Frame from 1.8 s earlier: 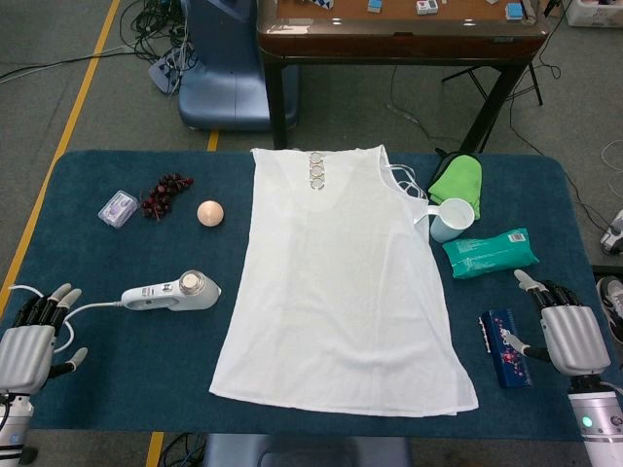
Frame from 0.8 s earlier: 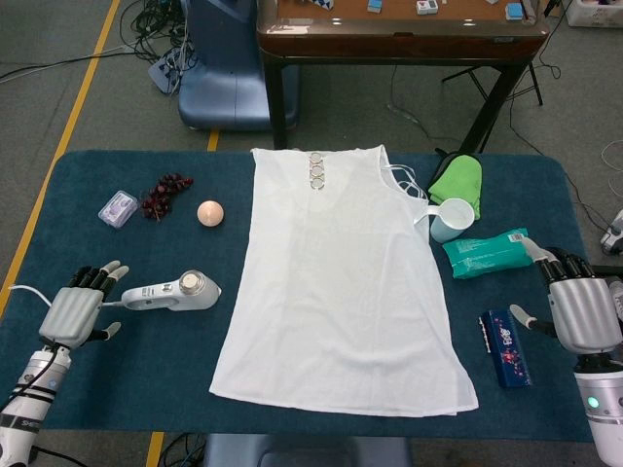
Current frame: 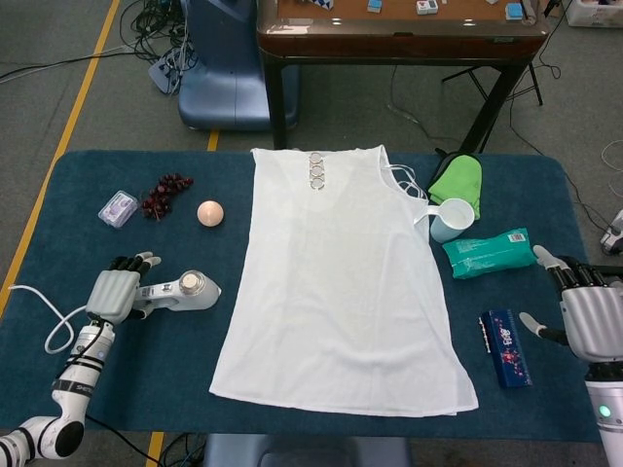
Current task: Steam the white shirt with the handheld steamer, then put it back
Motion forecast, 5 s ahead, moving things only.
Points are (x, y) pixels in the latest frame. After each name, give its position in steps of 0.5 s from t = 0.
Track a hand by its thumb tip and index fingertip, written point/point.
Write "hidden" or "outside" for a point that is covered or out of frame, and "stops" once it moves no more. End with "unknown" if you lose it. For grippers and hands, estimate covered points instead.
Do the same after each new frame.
white handheld steamer: (175, 293) (175, 293) (175, 293) (177, 291) (181, 287) (188, 284) (219, 293) (255, 305) (271, 301) (277, 295) (283, 300)
left robot hand: (154, 306)/(159, 260) (150, 303)/(155, 270) (149, 301)/(152, 278) (152, 299)/(155, 278) (157, 295)/(160, 274) (164, 292)/(167, 270) (192, 299)/(198, 275) (227, 309)/(235, 284) (245, 305)/(253, 280) (253, 299)/(260, 275) (258, 303)/(266, 279)
right robot hand: (521, 314)/(535, 247) (525, 316)/(539, 249) (526, 319)/(539, 253) (525, 321)/(538, 255) (514, 323)/(522, 257) (495, 326)/(497, 261) (437, 326)/(422, 278) (387, 327)/(360, 300) (363, 370)/(347, 326) (368, 402)/(352, 348) (367, 405)/(352, 352)

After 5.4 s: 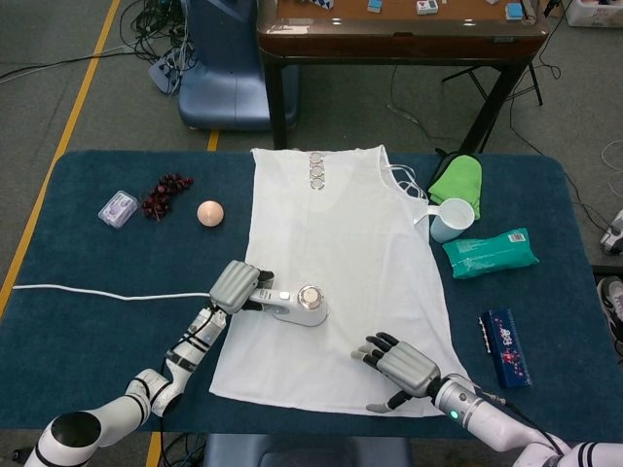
white handheld steamer: (288, 304) (294, 306) (287, 304) (285, 304) (294, 306) (289, 304) (284, 300) (279, 298) (285, 301) (286, 301) (275, 298)
left robot hand: (263, 306)/(271, 282) (269, 309)/(276, 285) (262, 307)/(270, 284) (261, 307)/(269, 284) (268, 308)/(278, 286) (263, 305)/(273, 283) (259, 302)/(267, 280) (254, 300)/(263, 278) (261, 302)/(269, 281) (261, 302)/(269, 281) (251, 299)/(259, 277)
right robot hand: (367, 407)/(351, 354) (367, 410)/(351, 356) (367, 409)/(352, 356) (368, 410)/(353, 356) (369, 410)/(355, 356) (371, 412)/(356, 358) (375, 409)/(359, 361) (378, 394)/(357, 357) stops

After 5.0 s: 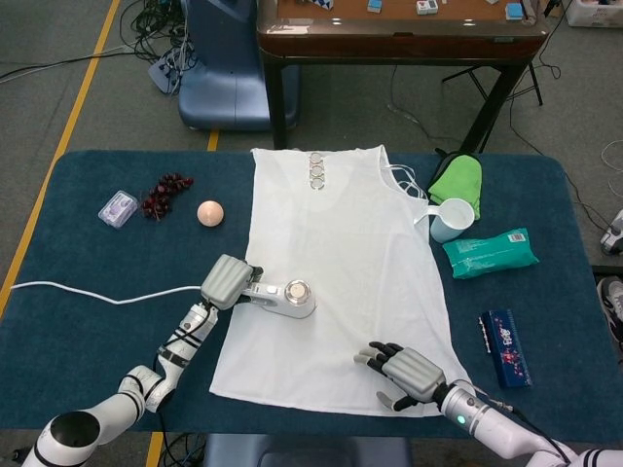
white handheld steamer: (275, 298) (296, 301) (297, 293) (290, 284) (290, 291) (294, 305) (284, 308) (244, 282) (183, 262) (165, 277) (170, 283)
left robot hand: (251, 299)/(259, 277) (271, 301)/(281, 280) (273, 293)/(282, 272) (266, 285)/(275, 264) (265, 291)/(275, 270) (268, 305)/(278, 285) (257, 307)/(268, 286) (218, 286)/(226, 263) (159, 273)/(162, 249) (142, 287)/(144, 264) (147, 295)/(151, 262)
right robot hand: (378, 393)/(354, 358) (380, 393)/(357, 357) (379, 394)/(357, 358) (379, 395)/(356, 359) (379, 396)/(356, 360) (381, 398)/(357, 363) (381, 399)/(358, 363) (378, 394)/(355, 355) (378, 376)/(360, 320) (390, 339)/(382, 273) (398, 332)/(392, 265)

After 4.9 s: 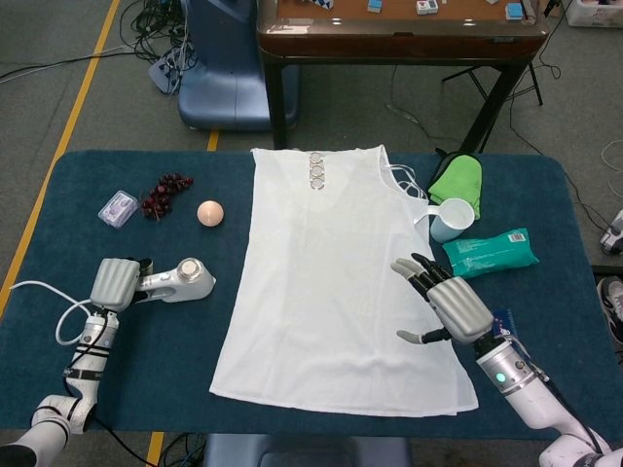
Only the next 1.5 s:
left robot hand: (147, 295)/(151, 268) (145, 298)/(154, 242) (141, 301)/(139, 242) (115, 312)/(106, 255)
right robot hand: (397, 333)/(391, 266) (400, 330)/(395, 262) (429, 317)/(422, 254) (481, 315)/(480, 258)

